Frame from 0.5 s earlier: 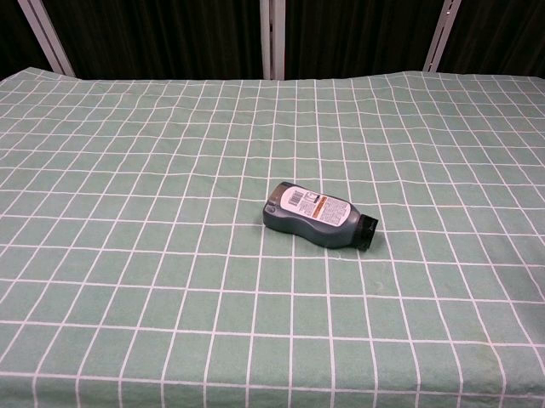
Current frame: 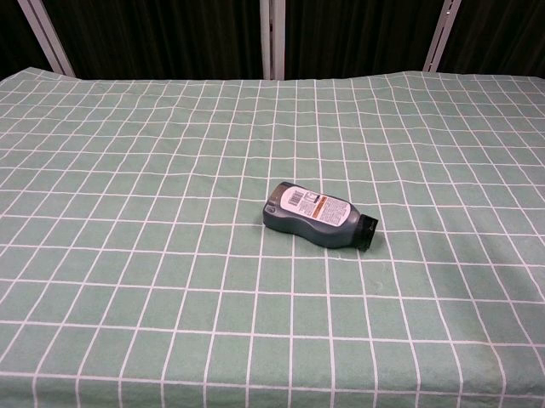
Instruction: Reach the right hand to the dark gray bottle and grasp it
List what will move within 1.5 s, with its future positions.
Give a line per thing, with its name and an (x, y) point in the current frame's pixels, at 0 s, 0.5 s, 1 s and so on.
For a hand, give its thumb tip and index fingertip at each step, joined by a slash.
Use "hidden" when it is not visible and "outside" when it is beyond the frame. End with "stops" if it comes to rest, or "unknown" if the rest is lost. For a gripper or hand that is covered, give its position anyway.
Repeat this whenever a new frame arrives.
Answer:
robot hand: outside (330, 247)/(292, 137) (290, 233)/(261, 151) (294, 229)/(257, 172)

